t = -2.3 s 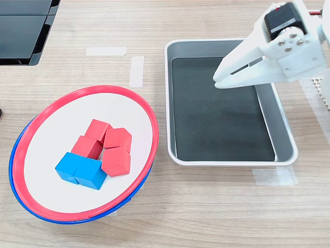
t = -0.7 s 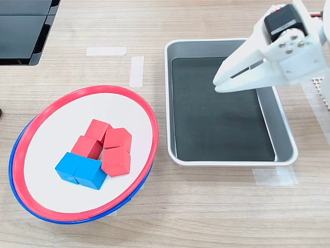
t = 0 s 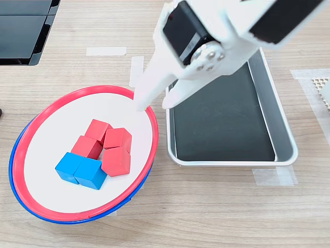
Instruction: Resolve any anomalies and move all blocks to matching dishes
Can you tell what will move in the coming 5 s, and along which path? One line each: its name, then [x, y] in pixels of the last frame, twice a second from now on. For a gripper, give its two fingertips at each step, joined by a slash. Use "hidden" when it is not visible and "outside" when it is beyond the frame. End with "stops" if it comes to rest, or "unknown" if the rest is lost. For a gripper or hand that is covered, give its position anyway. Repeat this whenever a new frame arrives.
red-rimmed bowl: [86, 153] [84, 153] [80, 153] [81, 152] [77, 122] [75, 62] [95, 28] [98, 29] [97, 40] [96, 50] [101, 53]
blue block: [70, 168] [68, 168] [64, 167] [65, 174] [59, 149] [53, 86] [75, 44] [78, 44] [76, 53] [74, 63] [78, 60]
blue block: [90, 174] [89, 174] [85, 173] [90, 175] [85, 150] [75, 94] [92, 54] [93, 55] [90, 65] [87, 75] [88, 72]
red block: [98, 132] [97, 132] [93, 130] [84, 133] [72, 108] [72, 52] [95, 18] [98, 20] [97, 32] [96, 43] [104, 48]
red block: [87, 149] [86, 148] [81, 148] [78, 151] [69, 127] [64, 70] [86, 32] [89, 33] [87, 43] [86, 54] [92, 55]
red block: [118, 141] [117, 140] [112, 139] [106, 138] [93, 115] [87, 67] [104, 32] [106, 35] [104, 46] [102, 58] [106, 61]
red block: [116, 161] [115, 161] [111, 160] [113, 157] [108, 131] [98, 83] [111, 48] [112, 50] [110, 62] [107, 74] [108, 74]
gripper: [160, 105]/[144, 105] [149, 124]/[143, 125] [140, 130]/[139, 131] [132, 115]/[132, 115] [128, 78]/[128, 78] [125, 21]/[125, 21] outside [145, 13]/[145, 13] [142, 39]/[142, 39] [142, 54]/[142, 54] [147, 59]/[145, 58]

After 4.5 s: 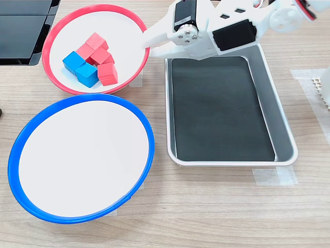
red-rimmed bowl: [96, 50] [101, 53] stops
blue block: [74, 63] [78, 60] [79, 60] [79, 60] [79, 60] [79, 61] stops
blue block: [87, 75] [88, 72] [89, 73] [89, 73] [89, 73] [91, 73] [91, 87] [84, 120] [77, 152] [73, 172] [73, 172]
red block: [96, 43] [104, 48] [105, 48] [105, 48] [105, 48] [106, 47] [107, 46] stops
red block: [86, 54] [92, 55] [93, 56] [93, 56] [93, 56] [93, 56] hidden hidden hidden [95, 56] [95, 56]
red block: [102, 58] [106, 61] [107, 61] [107, 61] [107, 61] [110, 60] [114, 59] hidden hidden hidden [114, 59]
red block: [107, 74] [108, 74] [109, 74] [109, 74] [109, 74] [113, 75] [120, 75] hidden hidden hidden [120, 75]
gripper: [142, 54]/[142, 54] [147, 59]/[145, 58] [162, 37]/[154, 35] [139, 29]/[129, 25] [95, 58]/[86, 59] [92, 70]/[82, 72] [100, 74]/[91, 77] [95, 43]/[93, 43] [104, 116]/[93, 121] [89, 58]/[75, 52] [86, 53]/[70, 40]

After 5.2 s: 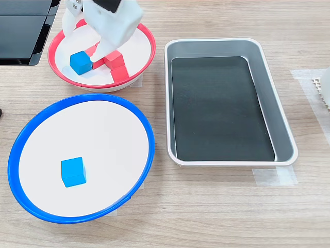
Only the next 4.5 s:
blue block: [81, 63] [81, 63] [84, 72] [89, 89] [93, 116] [95, 150] [97, 177] stops
gripper: [88, 60]/[71, 45] [91, 72]/[78, 60] [89, 76]/[88, 74] [74, 54]/[72, 53] [115, 122]/[98, 128] [103, 35]/[103, 35] [204, 49]/[204, 49] [220, 69]/[220, 69] stops

